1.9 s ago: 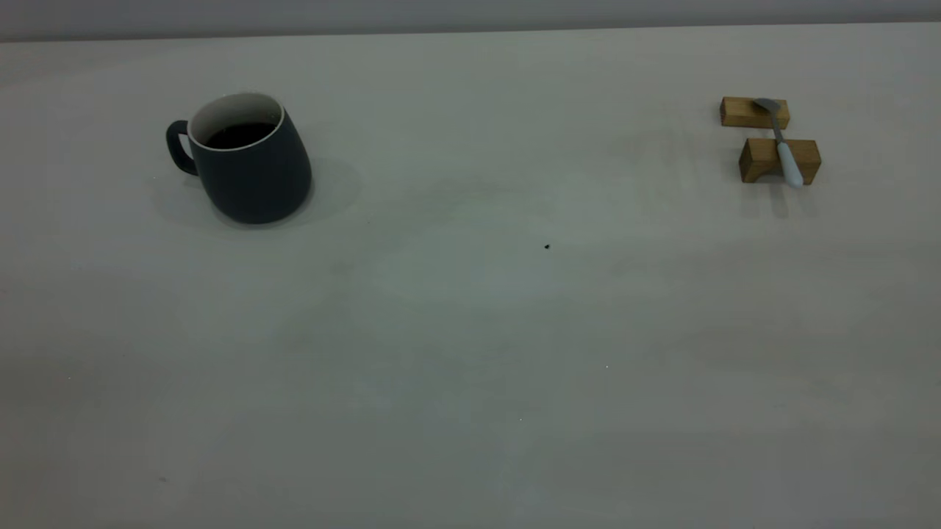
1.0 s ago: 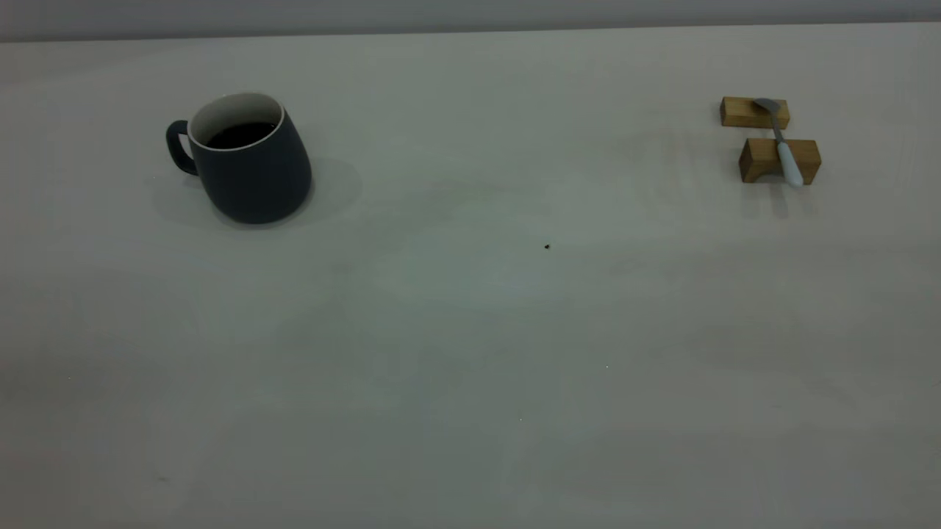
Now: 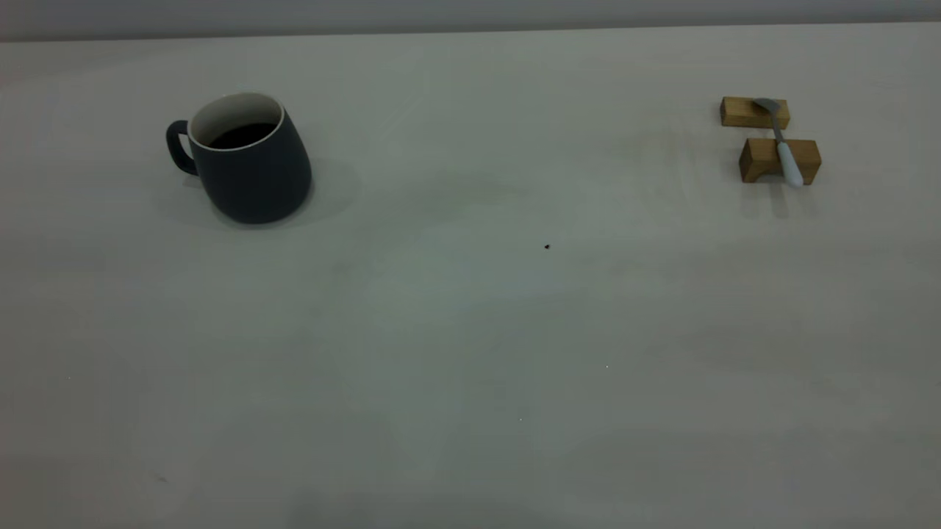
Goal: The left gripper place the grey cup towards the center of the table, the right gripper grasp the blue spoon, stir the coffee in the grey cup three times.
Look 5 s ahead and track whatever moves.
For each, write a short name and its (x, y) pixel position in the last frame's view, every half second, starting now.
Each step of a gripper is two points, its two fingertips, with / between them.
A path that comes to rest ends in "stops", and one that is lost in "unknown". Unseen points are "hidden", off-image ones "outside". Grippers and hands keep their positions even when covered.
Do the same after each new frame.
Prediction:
dark grey cup: (246, 157) (246, 157) (246, 157) (246, 157) (246, 157) (265, 160) (319, 165) (391, 167) (463, 170) (493, 170) (493, 170)
robot's left gripper: outside outside (51, 33)/(67, 90) (146, 87)/(134, 137) (186, 112)/(168, 157) (207, 132)/(199, 151) (253, 145)/(252, 161) (352, 155)/(352, 172) (431, 152)/(432, 169) (435, 143)/(437, 181) (381, 26)/(395, 77)

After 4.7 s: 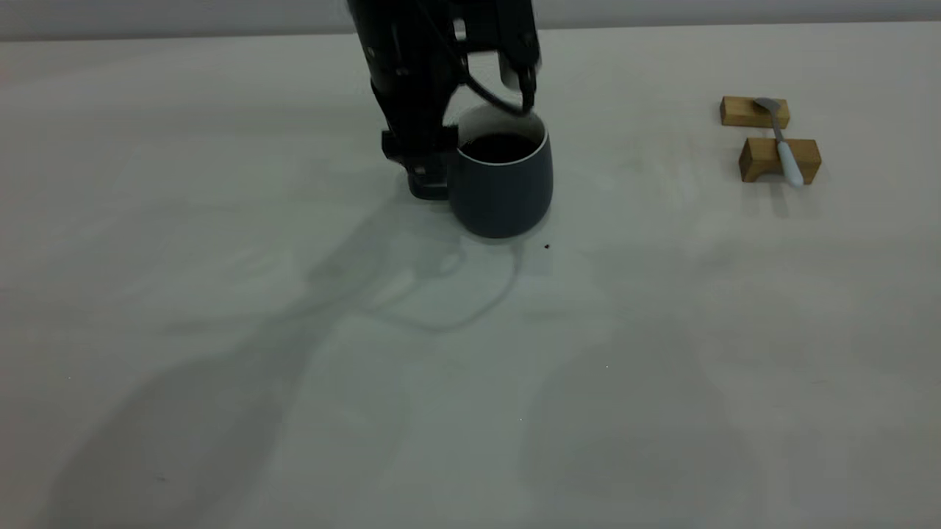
robot's left gripper: (430, 120)/(434, 177) outside outside outside outside outside outside stops

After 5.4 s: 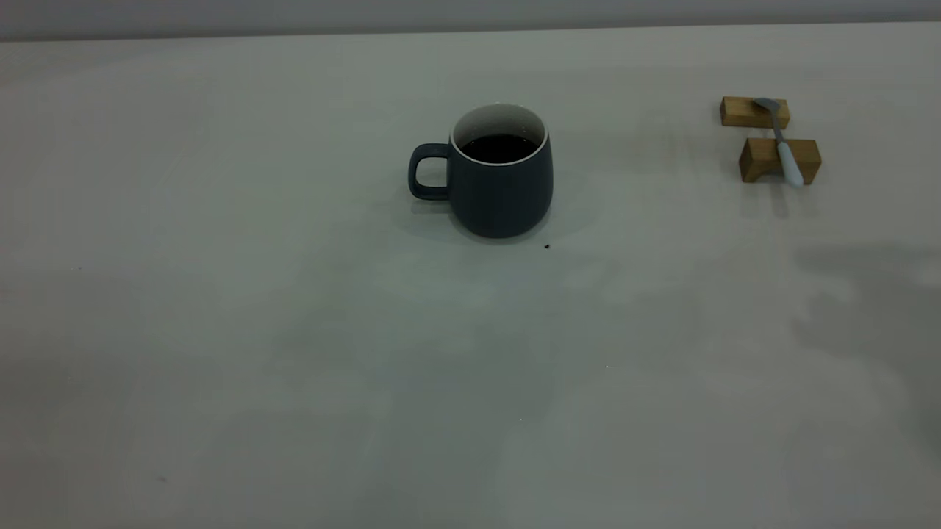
blue-handled spoon: (782, 143) (782, 143) (782, 143) (782, 143) (785, 140) (815, 110) (764, 14) hidden hidden (448, 32) (478, 82)
robot's right gripper: outside (834, 104)/(920, 95) (779, 151)/(851, 142) (770, 177)/(837, 166) (766, 189)/(829, 178) (808, 178)/(821, 176) (763, 40)/(778, 43) outside outside outside (443, 39)/(444, 51)

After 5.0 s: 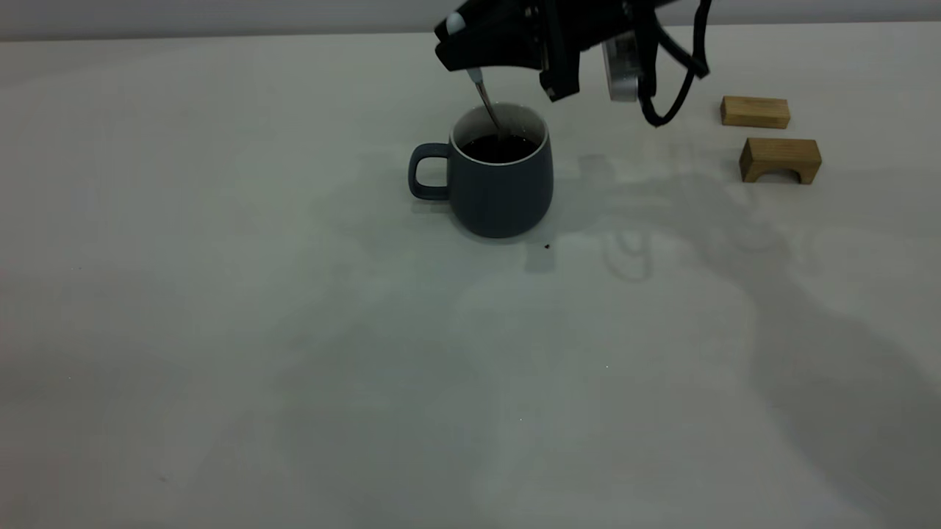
blue-handled spoon: (481, 87) (511, 98) (502, 97) (495, 93) (507, 100) (520, 107) (489, 115) (497, 99) (518, 116) (489, 148) (487, 145)
robot's right gripper: (445, 42)/(445, 54) (490, 55)/(489, 66) (466, 57)/(466, 69) (485, 55)/(486, 67) (442, 55)/(442, 67) (488, 57)/(489, 69) (458, 74)/(458, 85) (470, 56)/(470, 69) (489, 76)/(492, 91) (476, 67)/(493, 129) outside/(539, 20)

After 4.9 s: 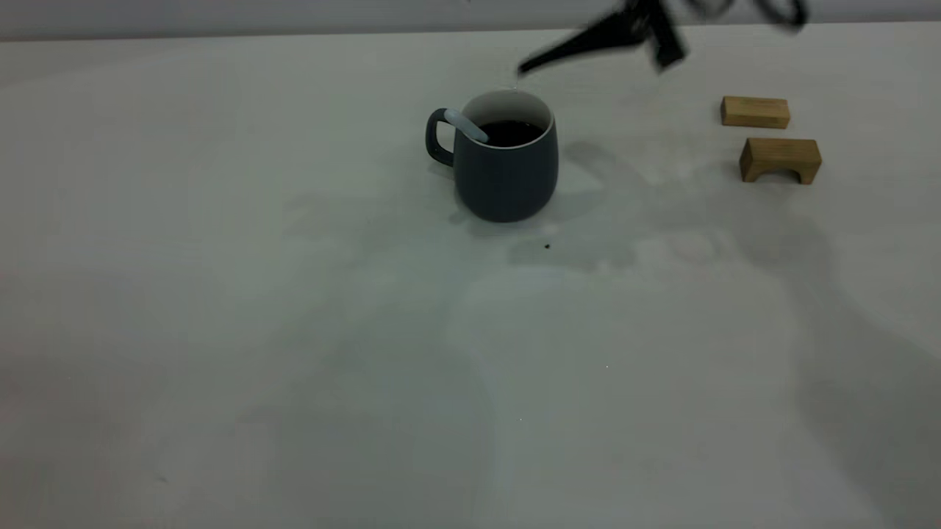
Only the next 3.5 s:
robot's right gripper: outside/(523, 60) outside outside outside outside outside outside outside

